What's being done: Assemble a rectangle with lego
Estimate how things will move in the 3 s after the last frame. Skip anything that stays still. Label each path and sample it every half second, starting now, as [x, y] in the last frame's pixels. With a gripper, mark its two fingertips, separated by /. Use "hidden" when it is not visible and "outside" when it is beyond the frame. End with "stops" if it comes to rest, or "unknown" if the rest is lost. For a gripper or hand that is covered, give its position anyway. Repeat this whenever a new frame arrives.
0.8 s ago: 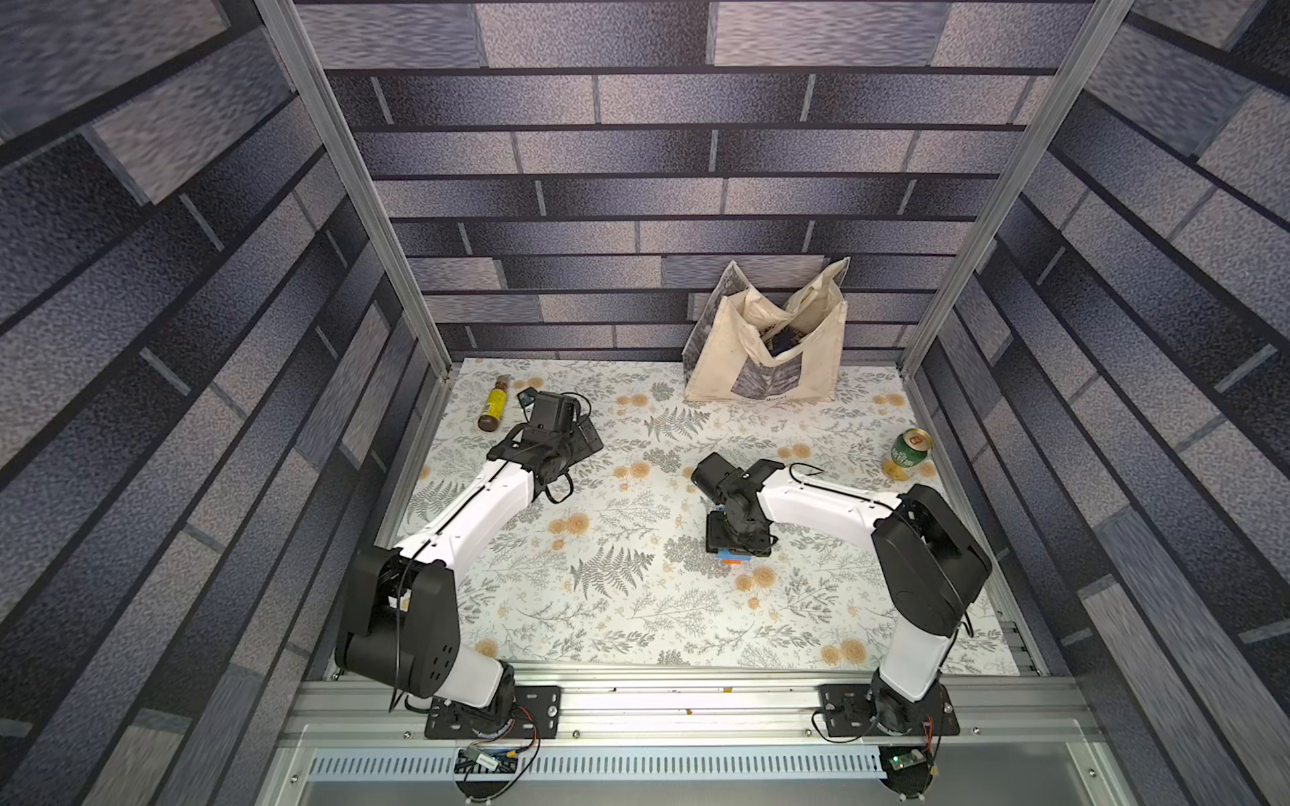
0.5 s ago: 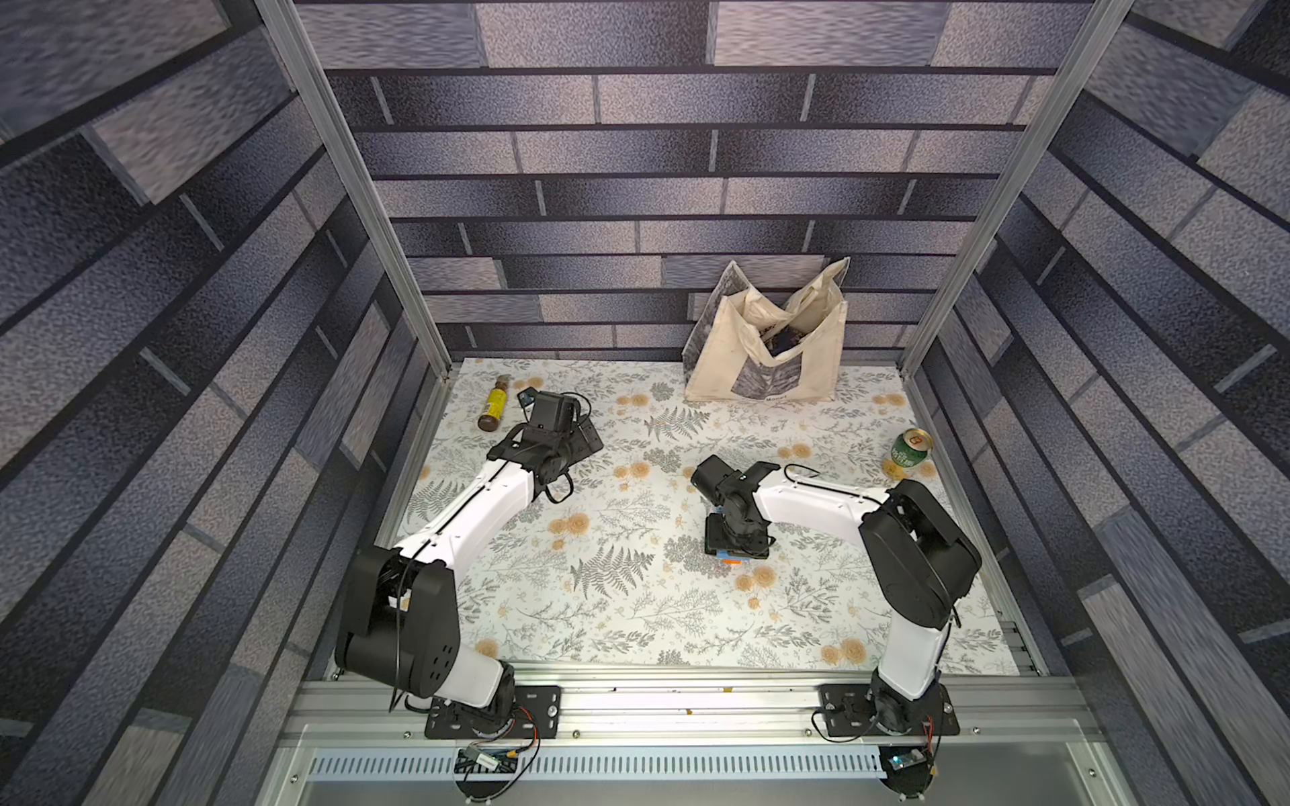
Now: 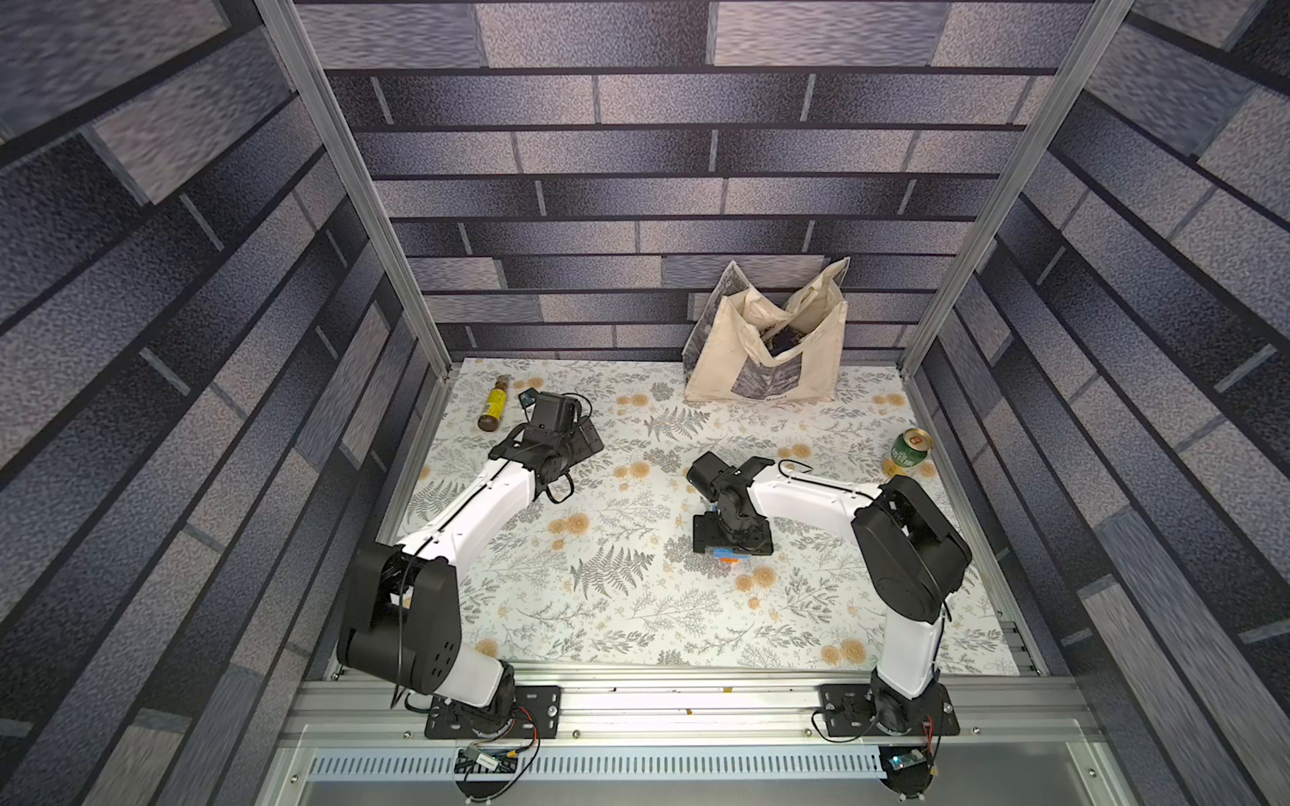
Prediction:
robot's left gripper: [547, 457]/[590, 434] [546, 458]/[589, 434] [526, 451]/[571, 428] [477, 467]/[527, 450] [461, 482]/[509, 465] [481, 481]/[527, 470] [482, 478]/[529, 468]
robot's right gripper: [704, 555]/[751, 556] [708, 557]/[758, 557] [742, 503]/[796, 508] [818, 493]/[874, 500] [837, 490]/[891, 499] [829, 479]/[881, 486] [823, 467]/[872, 472]

